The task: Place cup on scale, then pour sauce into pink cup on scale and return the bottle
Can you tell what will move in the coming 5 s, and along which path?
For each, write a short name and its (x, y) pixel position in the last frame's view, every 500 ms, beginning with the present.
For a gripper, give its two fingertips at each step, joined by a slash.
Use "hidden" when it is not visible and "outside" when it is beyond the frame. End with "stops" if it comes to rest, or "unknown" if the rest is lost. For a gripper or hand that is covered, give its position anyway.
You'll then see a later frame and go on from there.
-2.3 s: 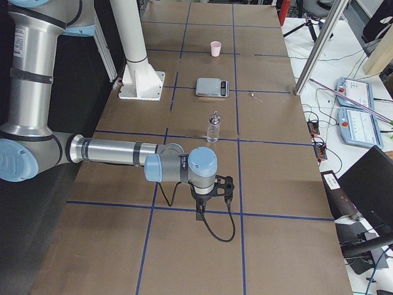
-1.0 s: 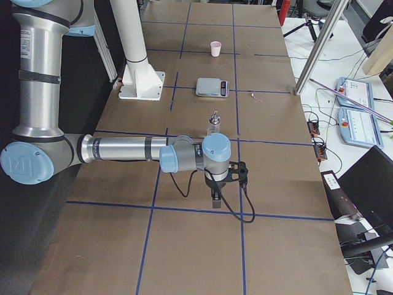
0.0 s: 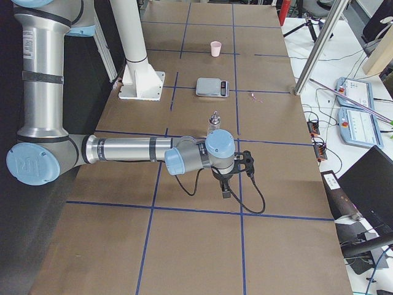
pink cup: (216, 49) (216, 49) (216, 49) (216, 49) (216, 49) (216, 49) (215, 49) (215, 49) (213, 59) (211, 70) (210, 75)
left gripper: (227, 197)/(226, 192) (226, 198)/(225, 193) (225, 199)/(224, 194) (224, 200)/(224, 195) (224, 201)/(223, 195) (223, 201)/(222, 196) stops
right gripper: outside (230, 12)/(230, 9) (225, 23)/(225, 20) (220, 35)/(219, 32) (217, 42)/(216, 39) (215, 44)/(215, 41) (214, 45)/(214, 42) (215, 44)/(215, 42) (213, 54)/(213, 52) (211, 65)/(211, 63) (209, 70)/(209, 68)

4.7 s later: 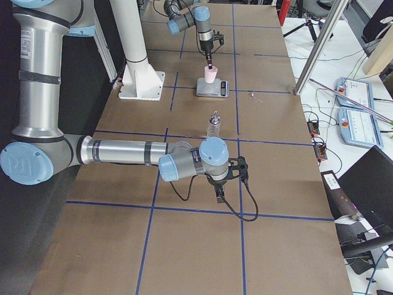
left gripper: (221, 203)/(220, 197) (221, 202)/(220, 197) (222, 201)/(221, 196) (222, 199)/(221, 194) (223, 198)/(222, 192) (220, 184)/(219, 178) (212, 155)/(211, 150) (203, 127)/(203, 122) (195, 124)/(196, 119) (193, 126)/(195, 121) (197, 131)/(200, 125)
right gripper: (210, 69)/(210, 67) (209, 71)/(209, 69) (210, 69)/(210, 67) (213, 63)/(213, 61) (216, 58)/(216, 55) (217, 55)/(217, 52) outside outside outside outside outside

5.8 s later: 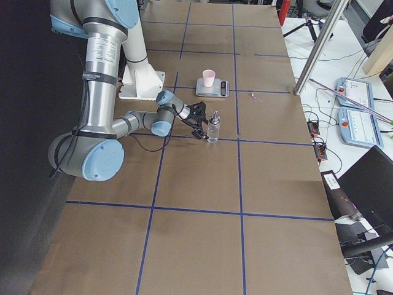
clear glass sauce bottle with metal spout: (214, 128) (214, 128) (214, 128) (214, 128) (214, 128) (218, 121) (224, 111) (224, 103) (221, 95) (219, 86) (219, 84)
left gripper: (204, 139)/(208, 132) (206, 139)/(209, 133) (208, 138)/(210, 132) (210, 137)/(212, 131) (212, 136)/(214, 130) (218, 128)/(219, 122) (224, 118)/(225, 112) (225, 108)/(224, 102) (223, 98)/(221, 93) (221, 88)/(219, 84) (221, 83)/(216, 84)

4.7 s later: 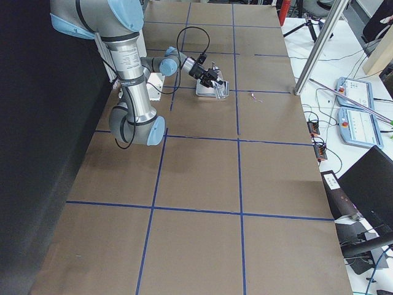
left gripper: (220, 84)/(218, 81) (222, 82)/(215, 86) (223, 80)/(216, 86) (224, 77)/(217, 86) (225, 75)/(218, 86) (225, 74)/(218, 86) (225, 74)/(218, 86) (225, 74)/(218, 86) (223, 78)/(217, 85) (221, 83)/(216, 83) (218, 92)/(215, 89)

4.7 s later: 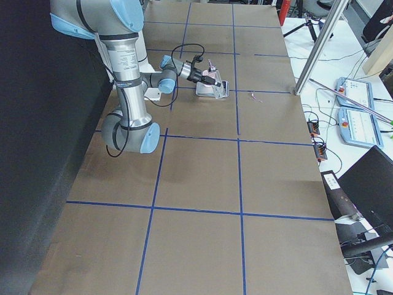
clear glass sauce bottle with metal spout: (216, 82) (215, 93) (214, 103) (213, 113) (212, 117) (212, 119) (210, 120) stops
left gripper: (220, 85)/(216, 82) (217, 97)/(215, 93) (214, 108)/(214, 103) (211, 120)/(213, 114) (210, 124)/(212, 118) (210, 127)/(212, 121) (209, 128)/(211, 122) (208, 129)/(210, 124) (206, 130)/(209, 123) (202, 131)/(206, 122) (197, 131)/(202, 120)

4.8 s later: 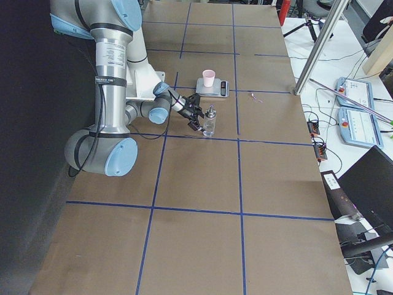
left gripper: (200, 132)/(205, 122) (192, 130)/(195, 117) (200, 146)/(202, 135) (210, 165)/(211, 156) (221, 184)/(221, 178) (212, 202)/(212, 196) (202, 214)/(202, 208) (203, 213)/(203, 208) (208, 213)/(209, 208) (212, 214)/(213, 208) (213, 214)/(213, 209)

